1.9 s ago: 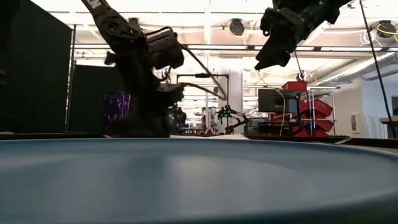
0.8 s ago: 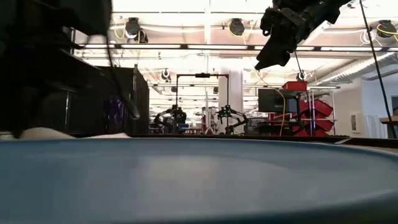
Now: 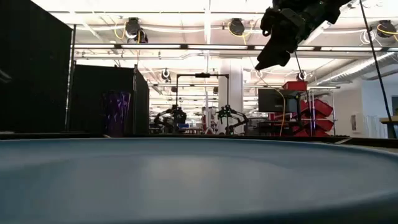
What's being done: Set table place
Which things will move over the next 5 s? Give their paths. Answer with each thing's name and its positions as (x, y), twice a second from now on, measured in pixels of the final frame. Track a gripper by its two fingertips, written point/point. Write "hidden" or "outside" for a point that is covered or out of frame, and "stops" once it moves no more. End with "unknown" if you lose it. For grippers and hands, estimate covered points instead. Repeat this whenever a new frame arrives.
left gripper: outside outside outside outside (90, 64)/(88, 61) (138, 58)/(140, 55) (168, 79)/(170, 77) (176, 86)/(178, 84) (177, 88)/(180, 86) stops
right gripper: (255, 69)/(257, 59) (255, 69)/(257, 59) (255, 69)/(257, 59) (255, 69)/(257, 59) (254, 68)/(257, 59) (266, 79)/(263, 75) (293, 104)/(289, 101) (307, 123)/(303, 120) (317, 140)/(312, 137) (319, 143)/(314, 140) (317, 143)/(314, 141)

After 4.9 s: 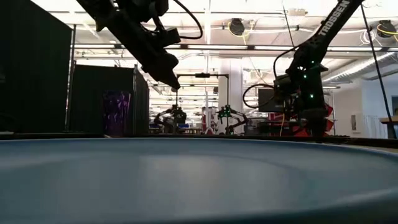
metal fork: (316, 142) (300, 139) (257, 110) (240, 92) (237, 86) (234, 82) (234, 80) (234, 79) (233, 81) (228, 85) (216, 80)
left gripper: (178, 89)/(180, 86) (178, 88)/(181, 86) (198, 68)/(202, 63) (197, 70)/(203, 64) (194, 75)/(200, 69) (196, 75)/(201, 68) (196, 75)/(201, 68) (198, 73)/(202, 68) (199, 72)/(201, 69) (196, 72)/(198, 69) (193, 73)/(196, 70)
right gripper: (320, 143)/(317, 141) (305, 141)/(303, 139) (264, 113)/(262, 111) (248, 96)/(246, 94) (244, 90)/(242, 88) (240, 87)/(238, 85) (240, 84)/(238, 82) (240, 83)/(238, 81) (242, 82)/(239, 79) (246, 80)/(243, 74) (251, 81)/(249, 73)

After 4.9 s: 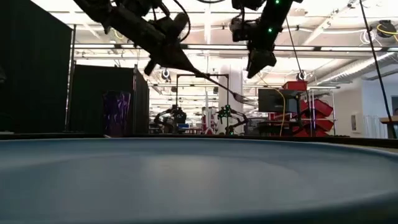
metal fork: (225, 88) (181, 48) (148, 16) (143, 26) (94, 67) (97, 92) (118, 97) (128, 135) (129, 159) stops
left gripper: (193, 73)/(196, 70) outside outside outside outside outside (29, 42)/(33, 37) outside outside (144, 106)/(135, 105) (169, 142)/(163, 140)
right gripper: (249, 78)/(247, 70) (260, 92)/(258, 86) (268, 102)/(265, 99) (264, 104)/(262, 100) (261, 103)/(260, 98) (263, 101)/(261, 96) (267, 100)/(266, 96) (269, 101)/(267, 97) (269, 101)/(267, 97) (267, 101)/(265, 97) (265, 100)/(263, 96)

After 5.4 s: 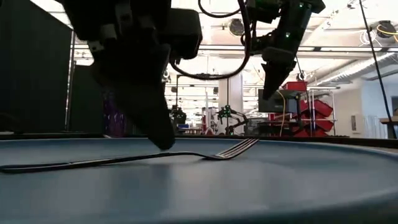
metal fork: (129, 159) (144, 156) hidden hidden hidden (14, 96) (22, 102) (26, 113) (23, 124) (15, 104) (10, 117)
left gripper: (167, 149)/(162, 149) (167, 157)/(165, 154) outside outside outside outside outside outside outside outside outside
right gripper: (265, 100)/(263, 96) (265, 100)/(263, 96) (268, 99)/(266, 95) (274, 96)/(271, 91) (279, 93)/(276, 88) (282, 94)/(278, 89) (283, 95)/(279, 88) (283, 94)/(280, 88) (284, 95)/(281, 89) (284, 96)/(281, 90) (287, 98)/(284, 92)

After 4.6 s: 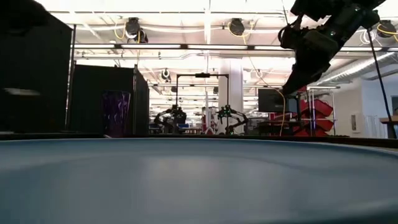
metal fork: (11, 91) (9, 124) (9, 137) stops
left gripper: outside outside outside outside outside outside outside outside outside (142, 85)/(147, 82) (119, 94)/(126, 91)
right gripper: (284, 96)/(281, 90) (287, 98)/(285, 92) (288, 99)/(286, 93) (288, 99)/(285, 93) (287, 99)/(284, 93) (285, 97)/(283, 91) (276, 96)/(274, 90) (239, 97)/(236, 91) (202, 99)/(199, 92) (173, 105)/(169, 98) (155, 118)/(149, 110)

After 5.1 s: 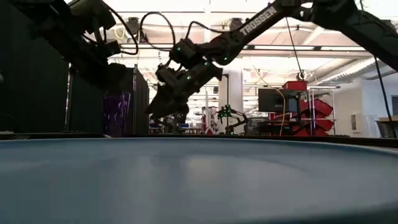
left gripper: (114, 96)/(122, 93) (94, 109)/(109, 106) (73, 122)/(96, 119) (61, 131)/(87, 128) (66, 132)/(93, 129) (75, 136)/(101, 133) (87, 136)/(108, 133) (100, 136)/(119, 132) (127, 137)/(143, 133) (160, 137)/(172, 132) (178, 122)/(185, 118)
right gripper: (151, 120)/(145, 113) (150, 121)/(143, 113) (148, 122)/(141, 114) (145, 121)/(139, 113) (146, 122)/(140, 114) (146, 122)/(141, 113) (148, 115)/(145, 105) (154, 79)/(152, 68) (164, 65)/(162, 54) (169, 63)/(167, 51) (175, 61)/(173, 50)

